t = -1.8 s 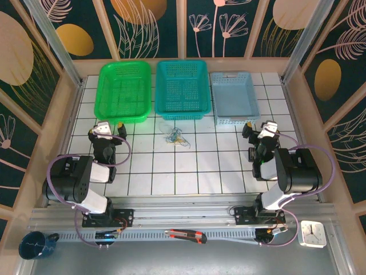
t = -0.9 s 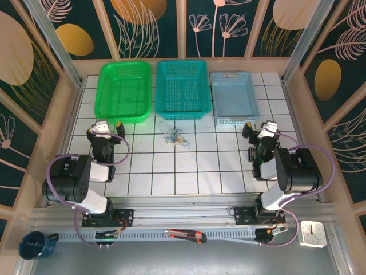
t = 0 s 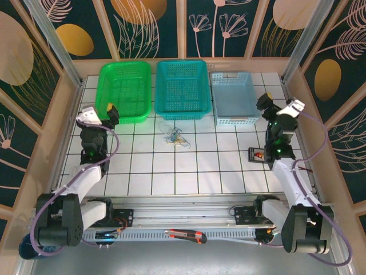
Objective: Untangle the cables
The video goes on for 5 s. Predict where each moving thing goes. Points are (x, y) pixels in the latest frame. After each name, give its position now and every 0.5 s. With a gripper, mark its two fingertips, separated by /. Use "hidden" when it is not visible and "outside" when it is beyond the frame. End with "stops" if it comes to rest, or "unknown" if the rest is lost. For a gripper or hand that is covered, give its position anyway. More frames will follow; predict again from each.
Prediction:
white cable: (168, 130) (168, 130) (168, 130) (166, 133) (168, 139) (168, 139) (168, 144) (168, 150) stops
blue cable: (174, 136) (174, 136) (173, 137) (170, 142) (170, 149) (169, 150) (171, 157) (173, 163) stops
tangle of yellow, white and blue cables: (178, 138) (178, 138) (178, 139) (176, 143) (175, 150) (174, 150) (176, 157) (178, 163) stops
robot's left gripper: (87, 111)/(108, 105) (111, 109)/(128, 104) (119, 116)/(135, 111) (122, 117)/(137, 111) (127, 120)/(142, 114) (133, 129)/(148, 122) (135, 132)/(150, 126) (144, 131)/(159, 126) (149, 144)/(160, 139) (152, 151)/(160, 145) (157, 149)/(163, 145)
robot's right gripper: (268, 95)/(286, 106) (201, 118)/(216, 120) (173, 130)/(188, 130) (168, 138)/(176, 138) (166, 144)/(176, 142) (166, 133)/(177, 131) (169, 150)/(174, 149) (172, 146)/(181, 144) (174, 143)/(184, 141) (178, 142)/(188, 141) (181, 143)/(190, 141)

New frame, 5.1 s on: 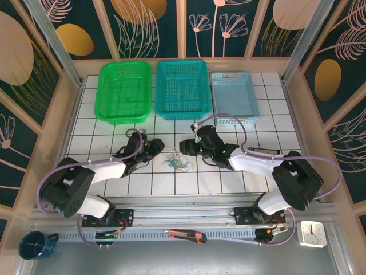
white cable: (170, 151) (171, 147) (172, 142) (173, 139) (175, 138) (176, 138) (177, 137) (177, 131) (175, 123) (174, 116) (182, 106)
robot's left gripper: (157, 148)/(163, 144) (163, 140)/(163, 140) (164, 127)/(164, 127) (167, 125)/(167, 125) (171, 127)/(171, 127) (173, 129)/(173, 129) (174, 129)/(174, 129) (171, 132)/(176, 135) (165, 137)/(176, 141) (174, 143)/(181, 146) (175, 148)/(179, 149)
robot's right gripper: (181, 145)/(191, 143) (181, 145)/(190, 144) (184, 139)/(193, 139) (186, 133)/(194, 133) (184, 127)/(192, 127) (176, 130)/(183, 129) (179, 128)/(180, 128) (183, 113)/(183, 113) (180, 103)/(181, 103) (174, 91)/(174, 91) (187, 59)/(187, 59)

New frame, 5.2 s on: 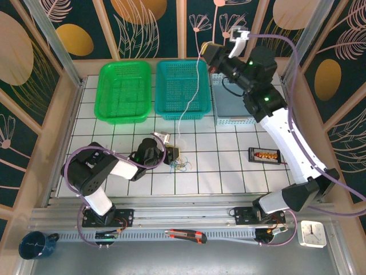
white cable: (190, 100) (232, 60) (242, 53) (242, 60) (234, 87) (230, 98) stops
blue cable: (176, 165) (176, 165) (176, 163) (177, 162) (177, 162) (177, 162) (177, 162) (177, 162) (177, 162) (177, 162) (177, 155)
tangle of yellow, white and blue cables: (180, 164) (180, 164) (181, 163) (182, 163) (182, 163) (182, 163) (182, 163) (182, 163) (182, 163) (182, 163) (182, 157)
robot's left gripper: (175, 148)/(179, 149) (177, 150)/(179, 151) (175, 143)/(185, 146) (172, 133)/(186, 137) (169, 129)/(184, 132) (169, 129)/(184, 132) (163, 134)/(178, 134) (153, 140)/(167, 137) (150, 142)/(163, 137) (148, 140)/(161, 133) (147, 138)/(161, 132)
robot's right gripper: (203, 46)/(203, 46) (238, 17)/(238, 17) (250, 22)/(251, 22) (250, 45)/(250, 45) (243, 70)/(244, 71) (240, 74)/(249, 80) (211, 90)/(221, 93) (187, 131)/(197, 131) (169, 165)/(178, 162) (169, 172)/(178, 170) (175, 159)/(180, 159)

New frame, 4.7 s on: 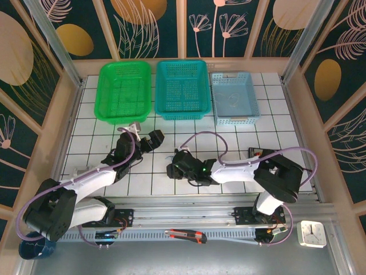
blue cable: (177, 162) (178, 151) (180, 143) (178, 150) (177, 152) (176, 152) (176, 151) (178, 147) (181, 143) (188, 143) (181, 142)
tangle of yellow, white and blue cables: (182, 163) (183, 153) (185, 145) (183, 152) (182, 155) (181, 155) (181, 154) (181, 153) (182, 150) (184, 148) (177, 148)
robot's left gripper: (147, 139)/(161, 133) (147, 138)/(161, 132) (149, 139)/(163, 134) (154, 140)/(168, 136) (161, 145)/(172, 143) (170, 158)/(176, 158) (174, 158)/(175, 158) (180, 148)/(180, 148) (184, 147)/(184, 147) (186, 138)/(187, 138) (183, 134)/(183, 134)
robot's right gripper: (170, 169)/(179, 168) (179, 154)/(180, 154) (181, 143)/(181, 143) (177, 149)/(180, 149) (186, 142)/(191, 142) (190, 146)/(197, 147) (190, 147)/(197, 148) (184, 152)/(192, 152) (182, 153)/(189, 153) (184, 154)/(190, 154) (185, 154)/(191, 154)

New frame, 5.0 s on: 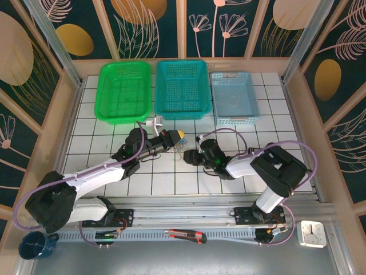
blue cable: (181, 142) (182, 142) (183, 142) (184, 140) (184, 135) (184, 125) (184, 131) (187, 130) (188, 129) (190, 122) (190, 101)
robot's left gripper: (183, 134)/(183, 134) (183, 134)/(183, 134) (185, 131)/(185, 131) (185, 131)/(185, 130) (189, 116)/(189, 116) (190, 94)/(190, 94) (191, 97)/(191, 97) (192, 99)/(192, 99) (192, 99)/(192, 99) (192, 90)/(192, 90) (186, 58)/(186, 58)
robot's right gripper: (185, 154)/(191, 154) (187, 148)/(195, 147) (183, 144)/(191, 141) (176, 136)/(183, 133) (183, 141)/(186, 141) (187, 148)/(190, 147) (185, 145)/(192, 145) (188, 140)/(196, 138) (180, 128)/(189, 125) (186, 137)/(189, 136) (190, 145)/(193, 145)

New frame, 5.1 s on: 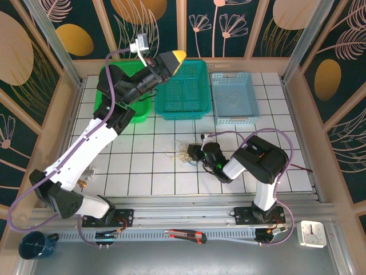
blue cable: (190, 96) (176, 70) (147, 71) (125, 81) (122, 97) (127, 99) stops
robot's left gripper: (184, 53)/(184, 53) (166, 34)/(166, 34) (139, 16)/(139, 16) (115, 31)/(115, 31) (118, 67)/(120, 66) (109, 73)/(123, 64) (132, 108)/(143, 100) (142, 144)/(151, 135) (142, 141)/(150, 132) stops
robot's right gripper: (190, 145)/(194, 145) (187, 145)/(194, 145) (185, 144)/(193, 144) (180, 135)/(189, 134) (185, 133)/(195, 132) (192, 137)/(203, 136) (192, 144)/(202, 142) (178, 153)/(186, 149) (172, 160)/(178, 154) (172, 164)/(176, 159) (171, 161)/(175, 156)

